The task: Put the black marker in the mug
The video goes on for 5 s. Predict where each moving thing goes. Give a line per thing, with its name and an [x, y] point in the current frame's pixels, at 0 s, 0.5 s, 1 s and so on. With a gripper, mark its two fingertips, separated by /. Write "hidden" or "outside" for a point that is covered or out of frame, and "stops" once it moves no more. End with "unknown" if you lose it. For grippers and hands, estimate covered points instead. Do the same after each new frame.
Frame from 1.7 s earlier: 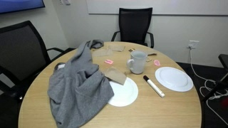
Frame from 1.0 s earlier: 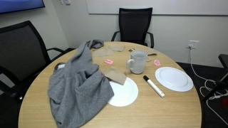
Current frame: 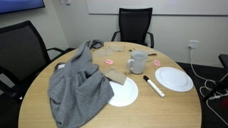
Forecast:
gripper: outside [219, 7]/[215, 5] [208, 18]/[193, 18] [201, 41]/[184, 45] [188, 58]/[172, 64] [175, 66]/[161, 71] [168, 72]/[154, 78] [162, 75]/[149, 80] [159, 75]/[147, 81] [156, 77]/[144, 82] [151, 80]/[145, 83]

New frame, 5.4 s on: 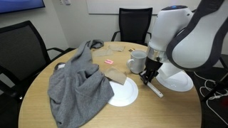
white marker with black cap: [152, 87] [153, 77] [160, 63] [169, 43] [170, 30] [167, 24] [160, 19] [155, 15] [153, 16] [153, 18] [151, 24]
gripper: [149, 81]/[146, 82] [148, 74]/[145, 75] [154, 60]/[151, 62] [160, 39]/[158, 41] [160, 23]/[158, 25] [160, 22]/[158, 24] [150, 15]/[147, 17] [149, 9]/[145, 11] [151, 10]/[146, 12] [154, 11]/[149, 12] [155, 16]/[150, 17]

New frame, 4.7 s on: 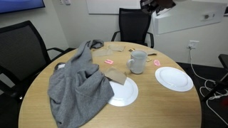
white marker with black cap: [153, 18] [151, 27] [150, 33] hidden hidden hidden hidden hidden hidden [138, 59] [138, 59]
gripper: [155, 12]/[150, 13] [154, 19]/[149, 19] [151, 23]/[146, 23] [147, 28]/[143, 29] [143, 35]/[139, 35] [144, 41]/[140, 41] [146, 42]/[136, 43] [148, 36]/[131, 37] [153, 14]/[133, 14] outside outside

